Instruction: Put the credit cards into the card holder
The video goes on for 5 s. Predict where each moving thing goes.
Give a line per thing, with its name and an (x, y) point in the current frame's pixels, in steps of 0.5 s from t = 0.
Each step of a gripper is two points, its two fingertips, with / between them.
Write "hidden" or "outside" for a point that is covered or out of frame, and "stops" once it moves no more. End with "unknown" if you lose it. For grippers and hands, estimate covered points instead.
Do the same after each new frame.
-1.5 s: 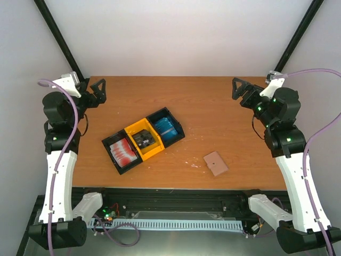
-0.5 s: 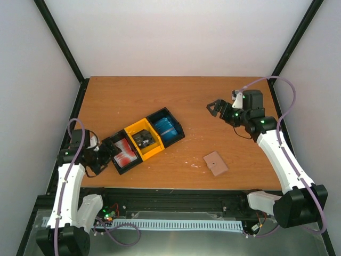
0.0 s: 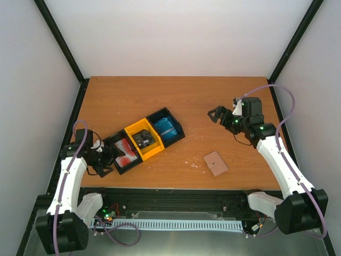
black and yellow three-bin tray: (143, 140) (147, 135) (151, 130) (155, 123) stops
pink card holder: (216, 164) (216, 164) (216, 164) (216, 164) (215, 164) (207, 167) (205, 168) (204, 168) (197, 166) (190, 165) (187, 165)
red and white credit card: (123, 153) (126, 146) (129, 140) (133, 130) stops
robot's left gripper: (112, 169)/(124, 154) (116, 166)/(126, 151) (119, 151)/(128, 137) (118, 138)/(128, 125) (106, 130)/(119, 117) (104, 126)/(118, 115) (123, 129)/(134, 124) (137, 138)/(146, 135) (158, 150)/(168, 148) (171, 159)/(179, 157) (175, 166)/(182, 163)
robot's right gripper: (209, 113)/(223, 122) (211, 112)/(226, 122) (212, 118)/(227, 128) (213, 135)/(229, 144) (208, 151)/(221, 158) (182, 160)/(195, 160) (195, 157)/(210, 163) (212, 168)/(219, 174) (202, 164)/(208, 167) (196, 160)/(199, 162) (191, 159)/(198, 163)

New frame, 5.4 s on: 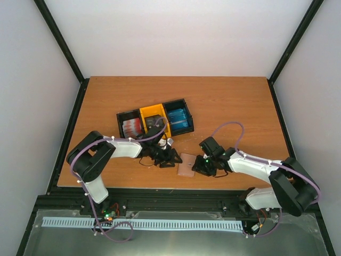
pink card holder: (187, 165) (185, 162) (182, 160) (181, 159) stops
robot's left gripper: (175, 166)/(182, 162) (176, 164)/(179, 162) (177, 160)/(177, 160) (176, 160)/(177, 160) (175, 160)/(176, 160) (175, 160)/(175, 159) (174, 160)/(175, 160) (172, 160)/(176, 159) (167, 159)/(178, 157) (167, 159)/(176, 157) (167, 161)/(174, 159)
robot's right gripper: (192, 169)/(197, 171) (185, 166)/(189, 168) (183, 158)/(192, 160) (181, 159)/(191, 159) (181, 160)/(188, 160) (194, 160)/(197, 160) (188, 160)/(194, 160) (190, 158)/(190, 158) (186, 156)/(186, 156) (180, 149)/(180, 149) (193, 151)/(194, 151)

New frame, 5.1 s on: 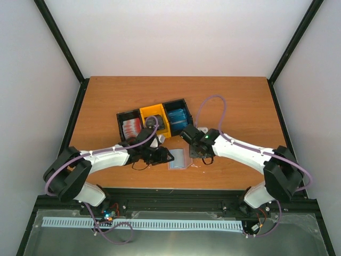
pink card holder: (180, 159) (182, 159) (182, 159) (182, 159) (183, 159) (186, 158) (192, 158) (200, 160) (202, 161) stops
robot's left gripper: (167, 161)/(174, 159) (172, 161)/(177, 160) (173, 162)/(177, 161) (173, 163)/(178, 161) (177, 162)/(182, 160) (182, 160)/(187, 158) (193, 158)/(198, 157) (202, 164)/(207, 165) (205, 163)/(211, 165) (208, 162)/(215, 164) (216, 162)/(223, 165)
robot's right gripper: (199, 151)/(201, 151) (198, 148)/(207, 147) (182, 144)/(189, 144) (186, 159)/(189, 159) (189, 162)/(194, 163) (195, 159)/(199, 160) (202, 153)/(206, 155) (214, 152)/(218, 154) (216, 150)/(222, 153) (223, 150)/(229, 154) (225, 151)/(231, 155)

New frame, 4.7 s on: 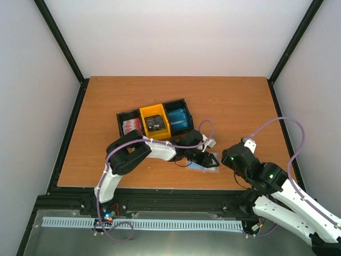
black and yellow three-bin tray: (155, 123) (155, 123) (155, 123) (155, 123) (155, 123) (155, 123) (155, 123) (155, 125) (155, 129) (156, 135) (157, 137)
red and white credit card: (133, 130) hidden hidden (133, 130) (133, 130) (133, 130) (133, 130) (133, 132) (134, 140) (137, 148) (139, 151)
robot's left gripper: (212, 163)/(219, 165) (214, 161)/(222, 164) (203, 149)/(211, 152) (162, 129)/(172, 129) (140, 132)/(151, 132) (114, 126)/(129, 123) (116, 111)/(131, 110) (120, 110)/(134, 109) (122, 122)/(135, 119) (128, 132)/(139, 128) (135, 138)/(146, 137)
robot's right gripper: (224, 151)/(230, 155) (226, 148)/(232, 152) (218, 143)/(223, 145) (194, 152)/(198, 153) (201, 153)/(209, 156) (201, 156)/(209, 158) (201, 156)/(209, 157) (202, 154)/(210, 155) (202, 154)/(210, 155) (202, 154)/(210, 155) (199, 143)/(208, 143)

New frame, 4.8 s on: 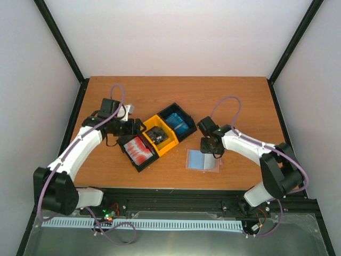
black and yellow three-bin tray: (157, 137) (157, 137) (157, 137) (154, 135) (150, 133) (149, 132) stops
robot's left gripper: (133, 130)/(145, 128) (135, 149)/(143, 147) (140, 152)/(146, 151) (137, 153)/(144, 152) (132, 150)/(142, 148) (134, 150)/(144, 148) (137, 148)/(144, 146) (139, 151)/(146, 149) (135, 148)/(143, 147) (139, 150)/(147, 148) (138, 150)/(147, 148)
robot's right gripper: (205, 149)/(213, 149) (174, 150)/(182, 149) (166, 154)/(171, 153) (165, 148)/(170, 148) (164, 147)/(169, 147) (164, 144)/(169, 144) (164, 138)/(169, 138) (163, 143)/(169, 143) (161, 151)/(167, 150) (158, 152)/(163, 151) (157, 153)/(162, 152)

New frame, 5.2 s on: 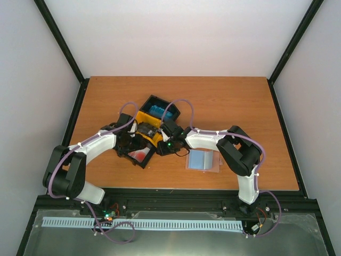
red and white credit card: (139, 152) (139, 152) (139, 152) (139, 152) (138, 152) (137, 152) (137, 152) (137, 152) (135, 152) (133, 150) (131, 149)
robot's left gripper: (137, 149)/(145, 146) (139, 150)/(145, 148) (143, 151)/(149, 149) (136, 148)/(144, 146) (139, 149)/(144, 148) (146, 148)/(150, 147) (146, 151)/(152, 149) (143, 152)/(151, 150) (142, 150)/(145, 149) (142, 148)/(143, 148) (139, 145)/(139, 145)

